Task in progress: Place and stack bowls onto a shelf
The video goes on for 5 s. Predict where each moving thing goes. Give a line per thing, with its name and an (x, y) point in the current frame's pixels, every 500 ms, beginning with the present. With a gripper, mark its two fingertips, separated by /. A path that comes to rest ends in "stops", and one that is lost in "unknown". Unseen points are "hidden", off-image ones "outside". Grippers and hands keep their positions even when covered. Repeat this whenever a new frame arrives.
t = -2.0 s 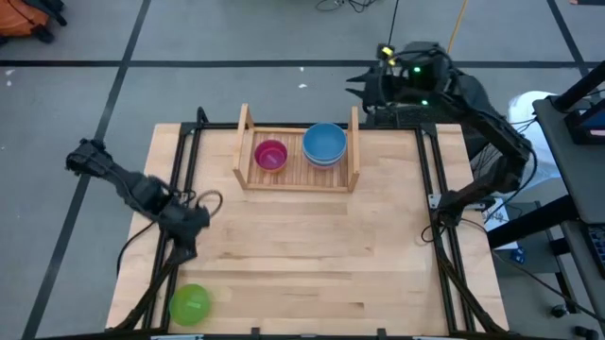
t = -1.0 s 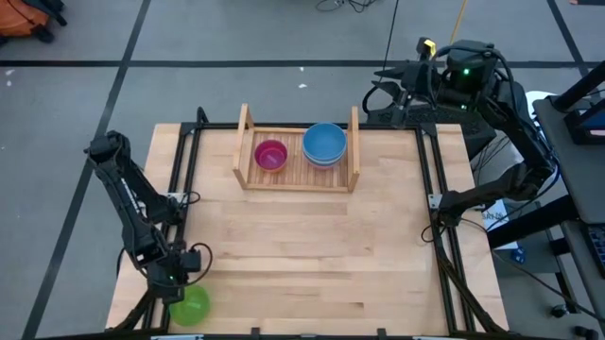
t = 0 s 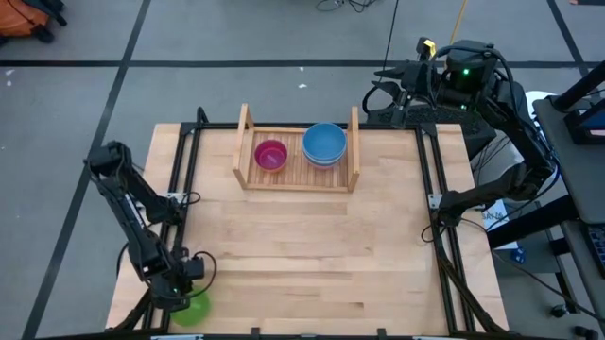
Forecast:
green bowl: (189, 305) (198, 307) (220, 270) (243, 230) (261, 179) (270, 152) (273, 144) (272, 141) (270, 146) (270, 150) (270, 153)
robot's left gripper: (191, 286)/(191, 291) (194, 292)/(195, 293) (209, 287)/(209, 287) (231, 232)/(231, 232) (251, 166)/(251, 166) (262, 135)/(262, 135) (264, 136)/(264, 136) (261, 127)/(261, 127) (261, 139)/(261, 139) stops
robot's right gripper: (373, 80)/(375, 73) (373, 80)/(375, 73) (373, 80)/(376, 73) (387, 71)/(391, 64) (391, 75)/(394, 68) stops

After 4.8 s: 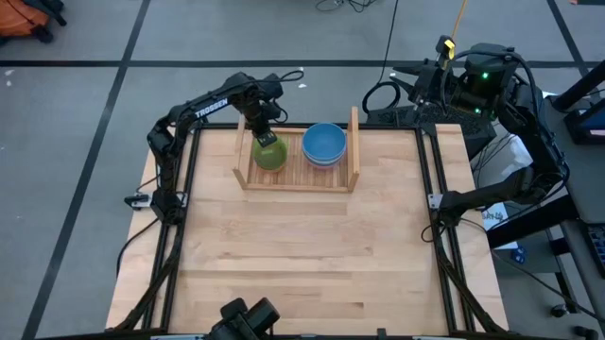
robot's left gripper: (262, 137)/(263, 138) (265, 138)/(266, 140) (271, 136)/(271, 136) (259, 150)/(259, 150) (275, 124)/(275, 124) (265, 105)/(265, 105) (225, 102)/(226, 103) (191, 110)/(191, 111) (165, 113)/(165, 114) (141, 119)/(141, 120) (151, 137)/(151, 138)
robot's right gripper: (391, 75)/(394, 68) (391, 75)/(394, 68) (391, 75)/(394, 68) (391, 75)/(394, 68) (396, 70)/(399, 63) (421, 64)/(425, 57) (440, 63)/(445, 56) (466, 70)/(471, 64) (486, 84)/(491, 78) (500, 99)/(504, 94) (489, 116)/(493, 111)

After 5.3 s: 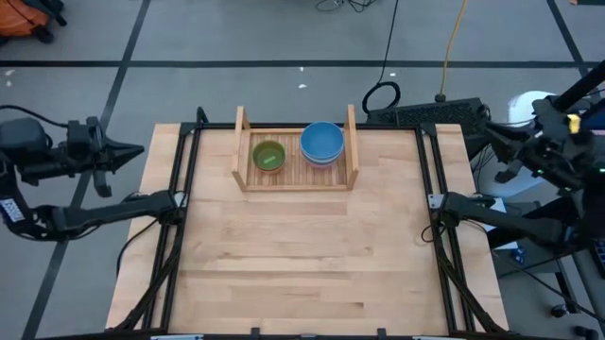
robot's left gripper: (149, 146)/(149, 147) (155, 159)/(155, 160) (157, 162)/(157, 163) (170, 164)/(170, 164) (176, 166)/(176, 166) (176, 168)/(176, 169) (176, 167)/(176, 167) (175, 165)/(175, 166) (190, 168)/(190, 169) (218, 179)/(218, 179) (233, 185)/(233, 185)
robot's right gripper: (481, 123)/(484, 118) (454, 129)/(456, 125) (457, 138)/(459, 135) (434, 145)/(436, 141) (415, 150)/(417, 147) (405, 156)/(406, 153) (391, 164)/(392, 160) (388, 167)/(389, 163) stops

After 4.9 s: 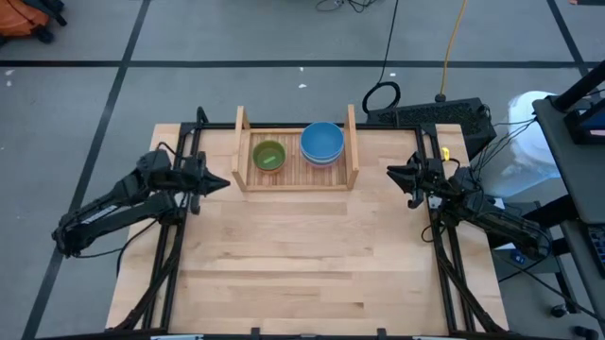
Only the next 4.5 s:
robot's left gripper: (231, 184)/(231, 185) (238, 194)/(238, 194) (241, 209)/(241, 209) stops

